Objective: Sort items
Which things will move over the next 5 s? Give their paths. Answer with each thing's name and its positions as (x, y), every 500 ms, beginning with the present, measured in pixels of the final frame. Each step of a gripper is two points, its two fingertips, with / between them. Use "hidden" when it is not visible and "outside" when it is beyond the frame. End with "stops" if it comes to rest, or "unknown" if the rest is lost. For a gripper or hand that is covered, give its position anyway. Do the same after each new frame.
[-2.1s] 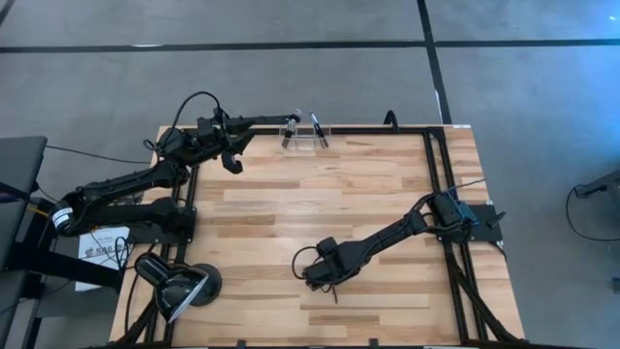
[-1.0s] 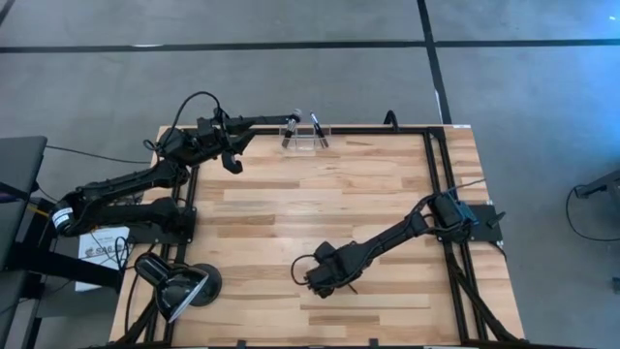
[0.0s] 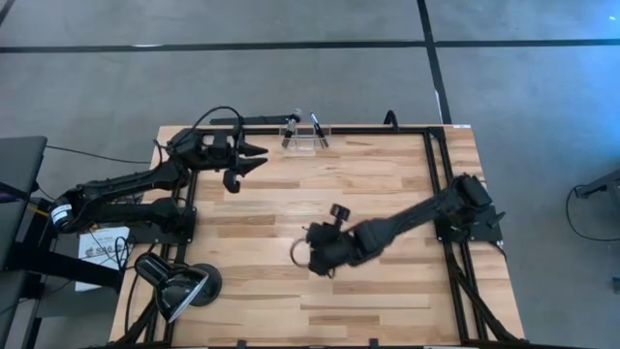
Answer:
thin dark makeup brush: hidden (288, 176) (296, 149) (314, 118) (320, 117) (323, 118) (320, 128) (319, 133) stops
robot's left gripper: (268, 151)/(267, 159) (270, 168)/(269, 174) (255, 170)/(254, 176) (252, 163)/(253, 169) (257, 161)/(258, 168) (258, 161)/(258, 167) (258, 161)/(258, 167) (258, 161)/(258, 167) (258, 162)/(259, 168) (261, 166)/(261, 173) (262, 180)/(261, 187)
robot's right gripper: (315, 231)/(315, 231) (297, 203)/(297, 203) (295, 145)/(295, 145) (314, 114)/(314, 114) (319, 112)/(319, 112) (322, 113)/(323, 113) (316, 121)/(318, 119) (318, 125)/(320, 122) (314, 162)/(315, 158) (318, 182)/(319, 178) (318, 193)/(318, 188)

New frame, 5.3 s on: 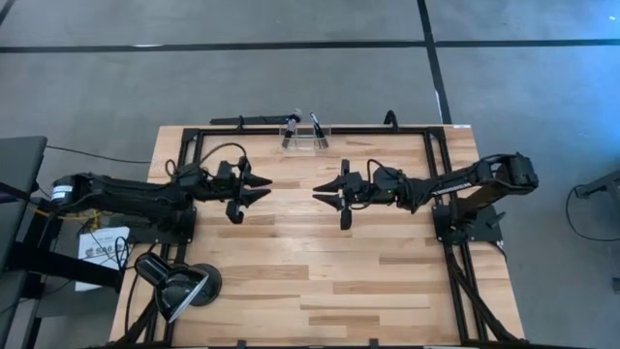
robot's left gripper: (272, 182)/(271, 190) (283, 185)/(282, 193) (264, 191)/(264, 195) (243, 202)/(243, 202) (243, 204)/(243, 204) (244, 204)/(244, 204) (242, 195)/(242, 195) (239, 195)/(239, 195) (239, 201)/(239, 201) (241, 202)/(241, 202) (241, 206)/(241, 206)
robot's right gripper: (313, 195)/(313, 190) (316, 197)/(316, 192) (343, 198)/(343, 194) (373, 202)/(373, 198) (386, 207)/(385, 203) (391, 207)/(391, 204) (389, 205)/(389, 204) stops

